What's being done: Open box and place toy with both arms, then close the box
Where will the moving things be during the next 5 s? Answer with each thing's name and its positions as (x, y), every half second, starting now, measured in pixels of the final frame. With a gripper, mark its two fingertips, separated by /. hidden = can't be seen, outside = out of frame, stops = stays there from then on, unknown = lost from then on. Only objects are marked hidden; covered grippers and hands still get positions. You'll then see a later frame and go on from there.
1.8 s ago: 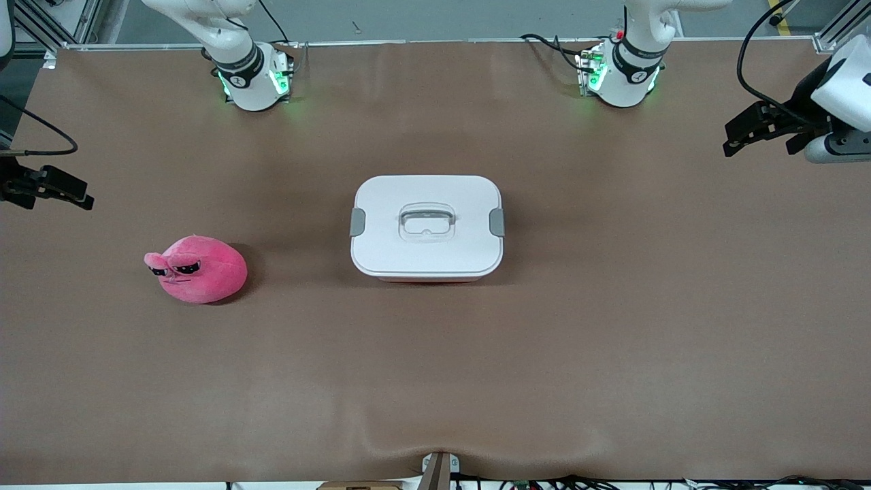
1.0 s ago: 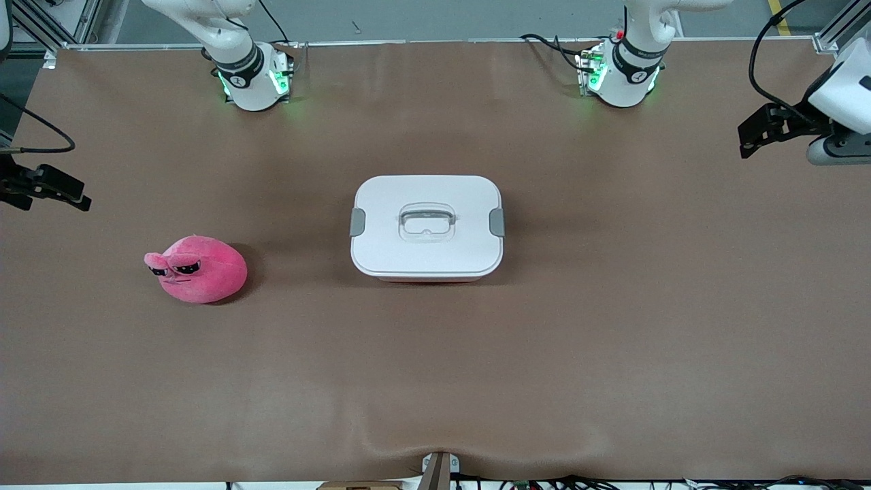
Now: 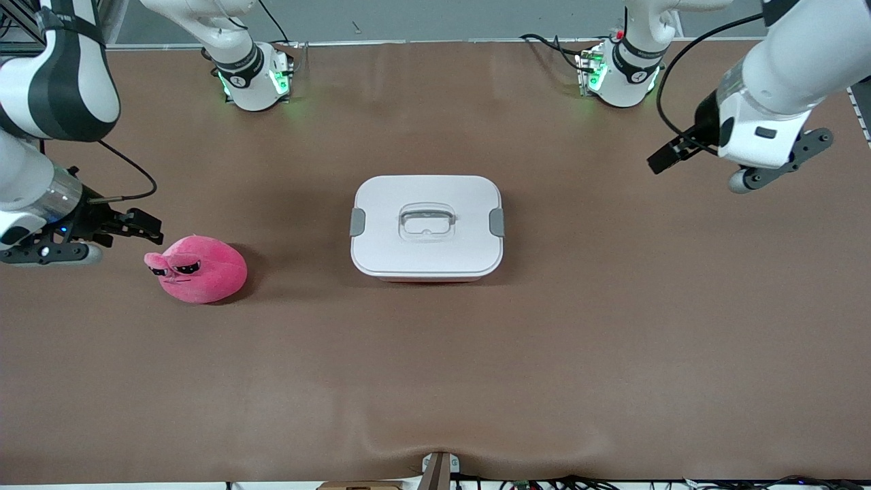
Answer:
pink plush toy: (199, 270) (199, 270) (199, 270) (199, 270) (200, 270) (203, 270) (209, 274) (210, 265) (214, 263) (212, 260) (220, 250)
white box lid with grey handle: (427, 226) (427, 226) (427, 226) (427, 226) (427, 226) (427, 226) (427, 226) (427, 226) (427, 226) (426, 222) (447, 216)
robot's left gripper: (653, 169)/(698, 142) (581, 183)/(615, 147) (512, 202)/(527, 160) (468, 216)/(471, 176) (440, 221)/(437, 185) (426, 221)/(424, 188) (428, 227)/(427, 196) (429, 228)/(428, 203) (429, 219)/(429, 216) (428, 219)/(428, 216) (439, 202)/(439, 199)
robot's right gripper: (111, 243)/(158, 240) (138, 253)/(182, 249) (151, 261)/(193, 255) (161, 264)/(198, 259) (170, 264)/(190, 261) (179, 263)/(181, 263) (172, 260)/(174, 259) (176, 250)/(178, 249) (174, 248)/(176, 247) (178, 242)/(180, 240) (181, 225)/(183, 224)

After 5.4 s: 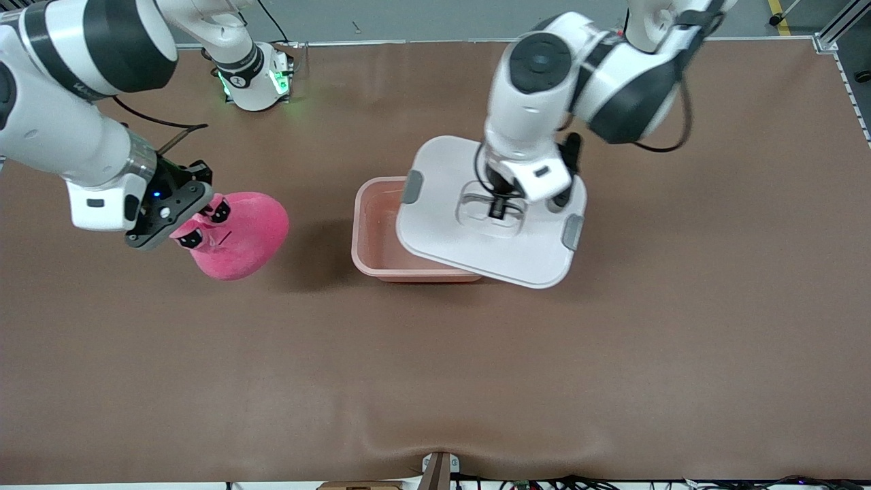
pink plush toy: (235, 235) (283, 224) (330, 212) (356, 212) (371, 214) (375, 219) (388, 222) (429, 229) (444, 231) stops
white box lid with grey handle: (491, 211) (553, 219) (615, 228) (648, 231) (667, 227) (671, 226) (671, 225) (671, 225) (659, 223) (597, 220) (522, 227)
robot's left gripper: (498, 208)/(499, 205) (603, 234)/(605, 231) (651, 237)/(654, 234) (661, 236)/(663, 234) (686, 232)/(689, 229) (684, 230)/(687, 228) (684, 230)/(686, 228) (684, 230)/(686, 228) (675, 229)/(678, 226) (608, 224)/(610, 221) (529, 225)/(530, 222)
robot's right gripper: (206, 210)/(208, 208) (258, 198)/(260, 196) (327, 174)/(328, 172) (342, 182)/(342, 179) (361, 182)/(361, 180) (368, 186)/(367, 184) (372, 189)/(371, 187) (372, 202)/(368, 173) (340, 221)/(340, 178) (235, 243)/(250, 197) (125, 243)/(160, 200)

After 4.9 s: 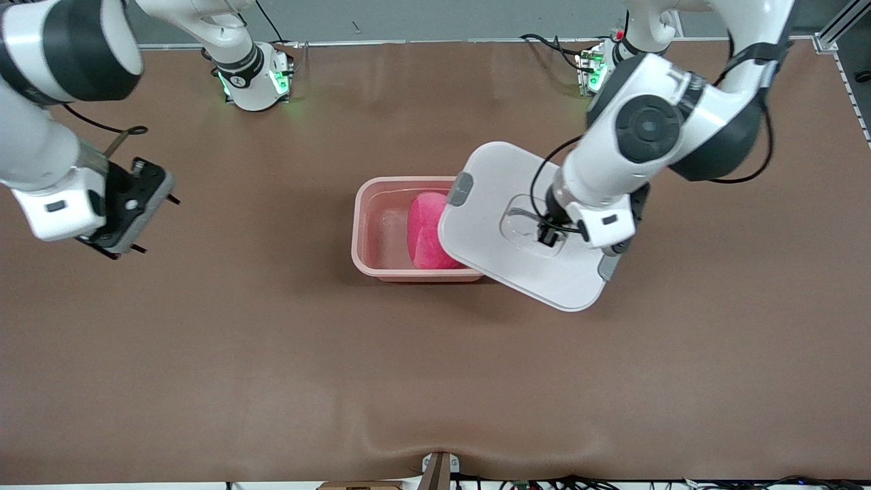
white box lid with grey handle: (533, 226) (486, 231) (464, 237) (447, 233) (434, 229) (431, 229) stops
robot's left gripper: (543, 227)/(544, 223) (495, 229)/(495, 226) (470, 233)/(470, 230) (449, 228)/(449, 225) (437, 222)/(437, 220) (434, 222)/(434, 220) (431, 220)/(431, 217) stops
robot's right gripper: (141, 247)/(173, 203) (78, 235)/(126, 201) (53, 211)/(109, 195) (44, 205)/(99, 196) (26, 171)/(82, 172) (24, 167)/(81, 168) (26, 172)/(81, 175) stops

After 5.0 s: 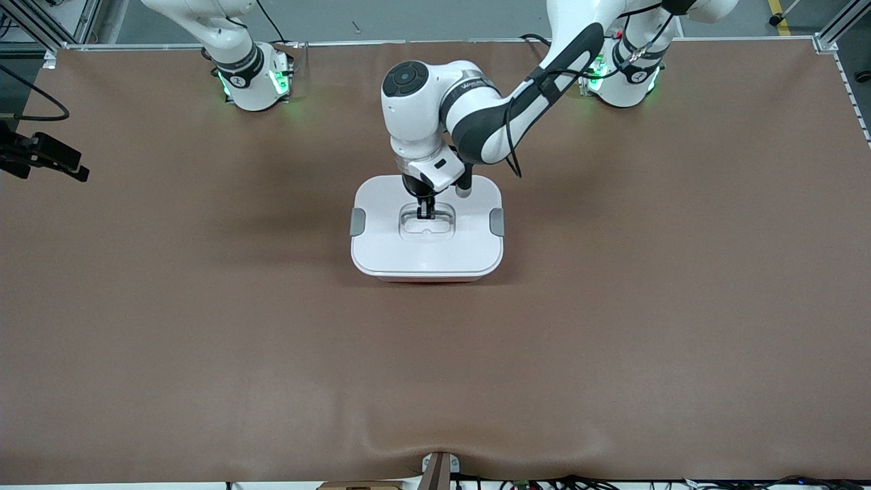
robot's left gripper: (429, 217)/(429, 215) (429, 228)/(431, 207) (439, 231)/(445, 196) (525, 251)/(538, 209) (619, 249)/(651, 214) (671, 224)/(712, 197) (700, 190)/(752, 174) (724, 161)/(782, 155) (722, 157)/(780, 152) (725, 155)/(784, 150) (744, 148)/(804, 142)

